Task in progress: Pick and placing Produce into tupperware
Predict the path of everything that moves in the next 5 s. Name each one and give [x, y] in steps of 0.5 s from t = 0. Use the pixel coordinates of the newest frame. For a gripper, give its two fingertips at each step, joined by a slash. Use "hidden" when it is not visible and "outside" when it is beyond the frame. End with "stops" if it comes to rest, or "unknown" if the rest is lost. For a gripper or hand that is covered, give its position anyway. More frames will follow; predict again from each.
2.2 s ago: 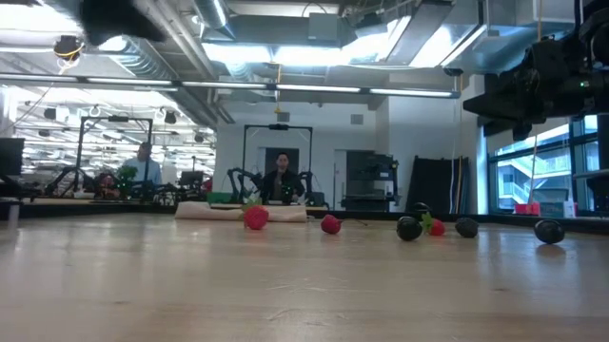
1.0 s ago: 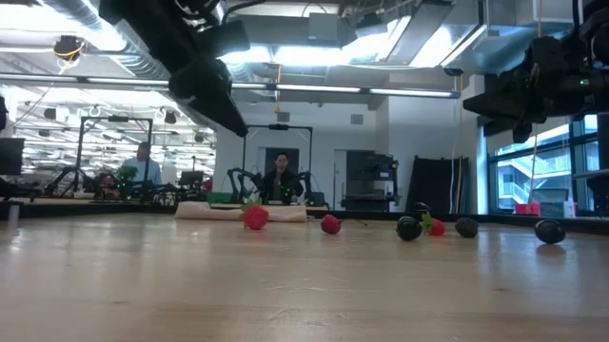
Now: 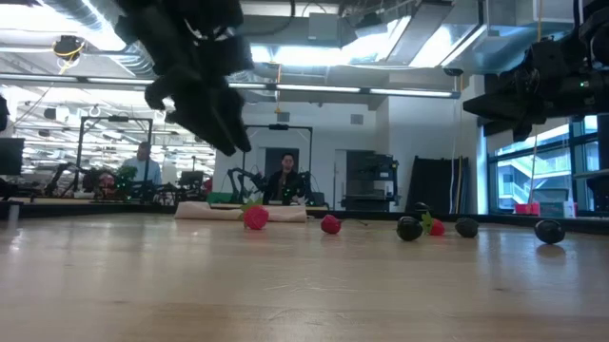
red strawberry: [255, 218] [255, 218] [255, 218] [255, 218] [255, 218] [255, 218] [255, 218] [255, 218] [254, 218] [252, 218] [246, 209]
robot's left gripper: [249, 150]/[234, 152] [286, 167]/[267, 170] [274, 179]/[244, 185] [274, 210]/[244, 217] [270, 221]/[240, 228] [261, 224]/[232, 229] [264, 223]/[236, 229] [263, 224]/[236, 229] [260, 225]/[238, 229] [264, 224]/[245, 229] [261, 225]/[248, 228]

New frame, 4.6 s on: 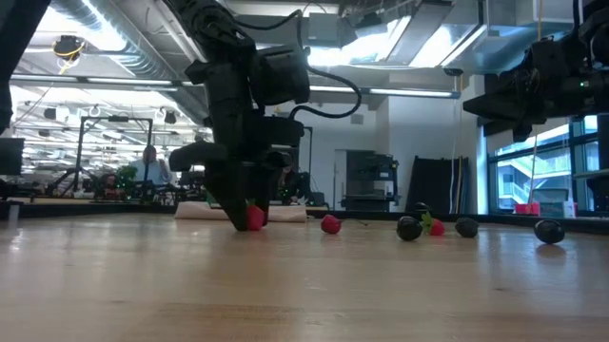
red strawberry: [251, 218] [245, 206] [203, 160] [104, 69] [38, 21] hidden hidden hidden hidden hidden hidden
robot's left gripper: [263, 224]/[246, 229] [261, 225]/[249, 228] [221, 174]/[208, 172] [106, 70]/[90, 53] outside outside outside [22, 30]/outside [206, 69]/[198, 59] [302, 98]/[299, 90] [347, 153]/[346, 149]

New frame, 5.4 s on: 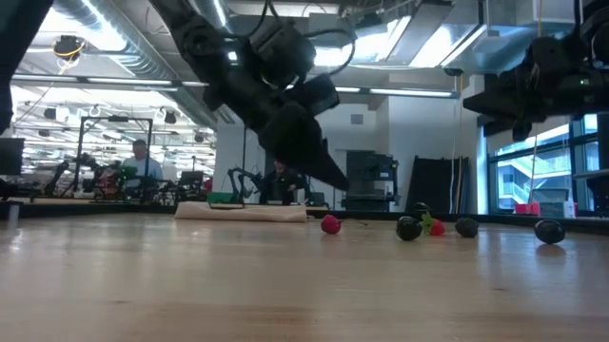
red cherry: [330, 224] [330, 224] [330, 224] [313, 208] [228, 129] [143, 50] hidden hidden hidden hidden hidden
robot's left gripper: [348, 187]/[347, 186] [342, 228]/[340, 229] [331, 242]/[329, 244] [338, 236]/[338, 237] [308, 157]/[306, 155] [178, 54]/[175, 48] outside outside outside outside outside

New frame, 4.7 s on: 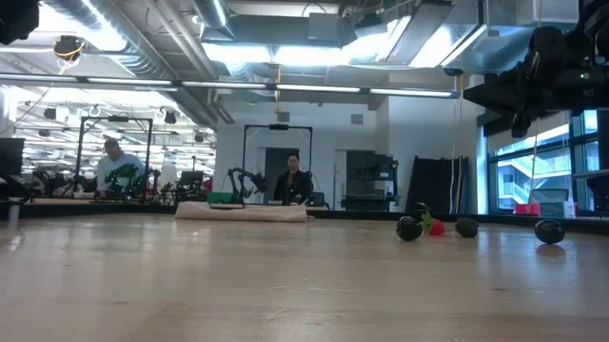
robot's left gripper: outside outside [151, 46]/[148, 22] [295, 43]/[291, 23] [358, 89]/[354, 73] [397, 135]/[395, 133] [393, 157]/[398, 154] [394, 157]/[401, 149] [409, 189]/[418, 185] [407, 211]/[417, 209] [424, 210]/[435, 206]
robot's right gripper: [465, 97]/[465, 97] [466, 97]/[466, 97] [466, 97]/[466, 97] [465, 97]/[465, 97] [465, 102]/[465, 102] [465, 102]/[465, 102] [465, 103]/[465, 103] [465, 103]/[465, 103] [465, 109]/[465, 109] stops

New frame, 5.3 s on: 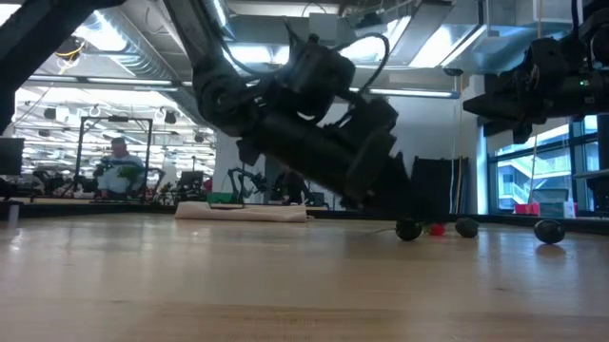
dark cherry: [409, 228] [408, 229] [407, 228] [406, 228] [378, 216] [264, 158] [127, 68] hidden hidden hidden hidden
robot's left gripper: [432, 216]/[446, 214] [425, 236]/[440, 234] [425, 239]/[433, 239] [424, 240]/[431, 239] [402, 242]/[405, 241] [267, 166]/[266, 162] [93, 72]/[92, 62] outside outside outside [88, 20]/[91, 8]
robot's right gripper: [465, 109]/[465, 109] [465, 109]/[465, 109] [465, 109]/[465, 109] [465, 109]/[465, 109] [465, 109]/[465, 109] [465, 105]/[465, 105] [466, 96]/[466, 96] stops

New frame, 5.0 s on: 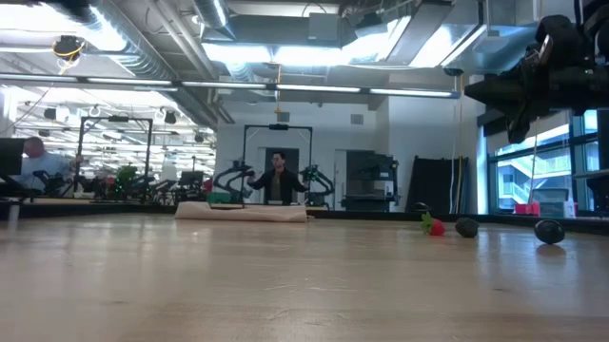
robot's left gripper: [88, 20]/[91, 8] [188, 9]/[190, 4] outside [176, 15]/[176, 14] [179, 88]/[180, 86] [178, 96]/[179, 94] [176, 100]/[178, 96] [172, 103]/[176, 99] stops
robot's right gripper: [467, 93]/[467, 93] [468, 77]/[468, 77] [473, 56]/[473, 56] [470, 66]/[470, 66] [469, 73]/[469, 73] [469, 72]/[469, 73] [471, 64]/[467, 81] [472, 60]/[465, 87] [467, 94]/[465, 109] [460, 135]/[462, 151] [461, 187]/[477, 198]

